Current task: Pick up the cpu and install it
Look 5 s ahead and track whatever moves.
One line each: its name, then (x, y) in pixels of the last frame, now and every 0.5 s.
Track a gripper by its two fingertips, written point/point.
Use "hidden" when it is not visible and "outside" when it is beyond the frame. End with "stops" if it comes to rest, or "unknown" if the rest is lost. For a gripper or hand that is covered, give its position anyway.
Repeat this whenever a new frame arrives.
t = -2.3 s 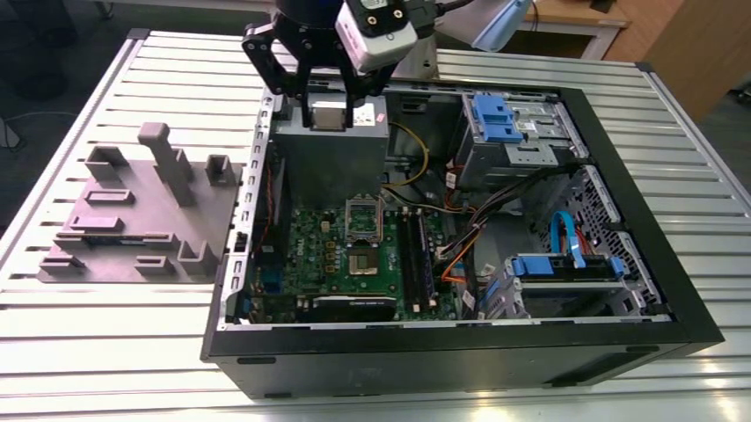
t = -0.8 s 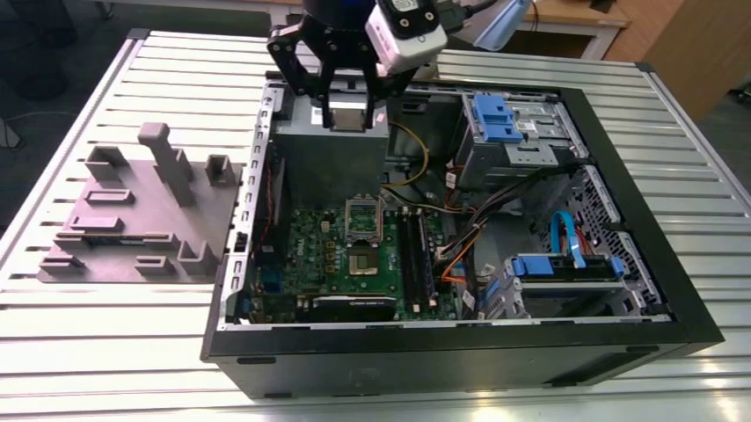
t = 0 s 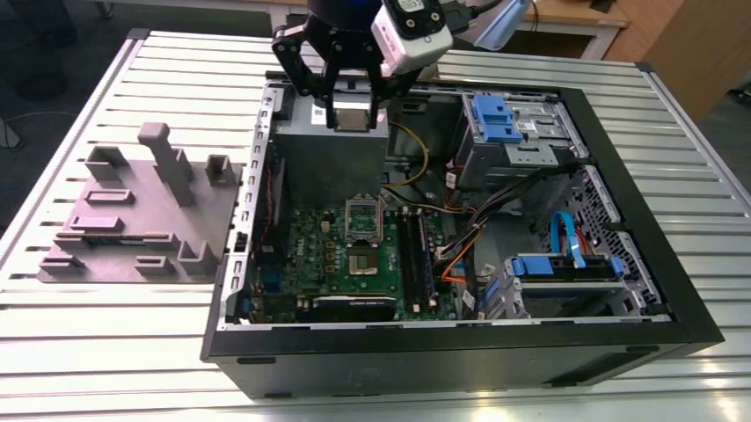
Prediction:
square silver CPU chip: (351, 120) (351, 121) (352, 122) (352, 122) (355, 124) (361, 126) (367, 129) (372, 132) (379, 135) (386, 138) (388, 140)
gripper: (372, 126)/(336, 127) (372, 128)/(336, 128) (372, 129)/(336, 129) (372, 129)/(336, 130) (373, 129)/(337, 130) (378, 130)/(342, 130) (382, 135)/(345, 135) (392, 138)/(355, 139) (401, 143)/(365, 144) (409, 145)/(372, 146) (409, 145)/(372, 146)

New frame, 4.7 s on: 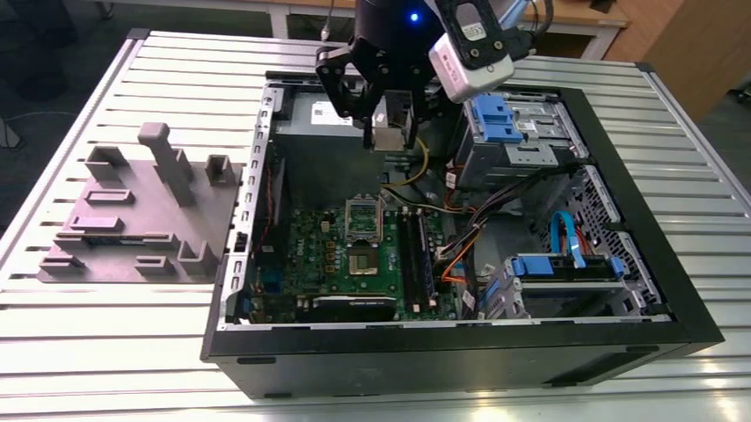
square silver CPU chip: (388, 140) (388, 140) (388, 144) (388, 151) (388, 159) (389, 165) (389, 169) (389, 173) (388, 178) (388, 183) (387, 188)
gripper: (409, 145)/(372, 146) (409, 145)/(372, 146) (409, 149)/(372, 149) (409, 158)/(373, 158) (409, 169)/(373, 169) (409, 170)/(373, 170) (410, 172)/(373, 173) (410, 181)/(373, 182) (409, 186)/(373, 187) (409, 190)/(373, 191) (407, 195)/(372, 197)

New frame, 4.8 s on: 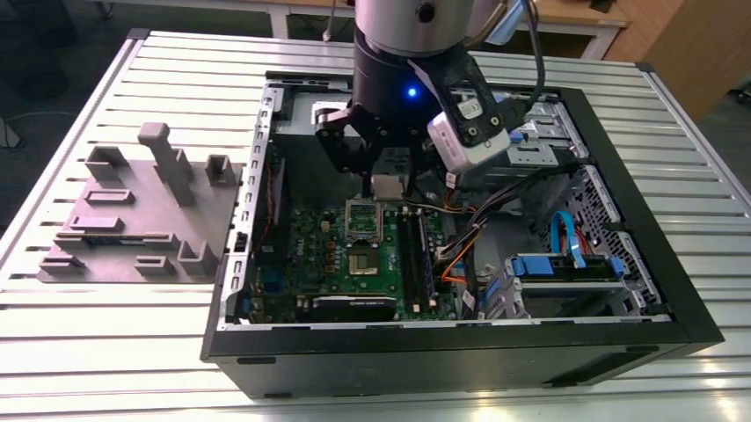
square silver CPU chip: (387, 186) (387, 189) (386, 193) (385, 196) (385, 200) (383, 205) (382, 209) (380, 212) (378, 215) (376, 219) (375, 224)
gripper: (408, 193)/(372, 195) (407, 195)/(372, 197) (407, 198)/(372, 200) (406, 203)/(371, 205) (405, 206)/(371, 208) (404, 210)/(370, 212) (403, 215)/(370, 217) (402, 220)/(369, 222) (397, 221)/(364, 223) (397, 226)/(364, 228) (396, 231)/(364, 232)

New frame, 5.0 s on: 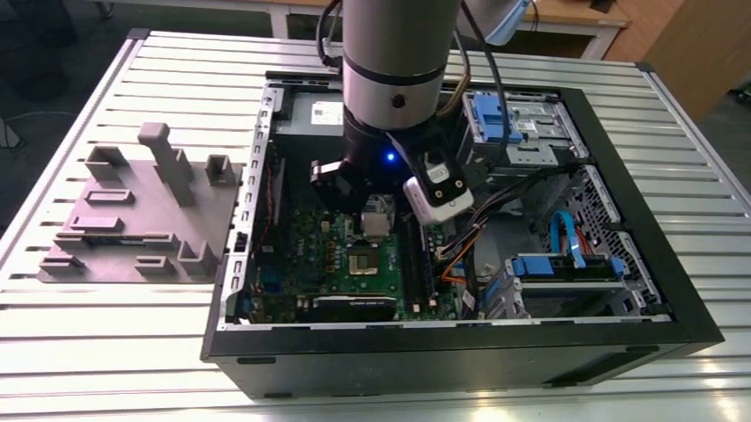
square silver CPU chip: (375, 224) (375, 228) (374, 233) (373, 237) (372, 239) (372, 241) (371, 244) (370, 248) (369, 251) stops
gripper: (396, 231)/(364, 232) (395, 235)/(363, 236) (394, 239)/(363, 240) (394, 243)/(363, 244) (393, 245)/(363, 246) (393, 246)/(362, 247) (393, 250)/(362, 251) (392, 254)/(362, 255) (389, 257)/(359, 258) stops

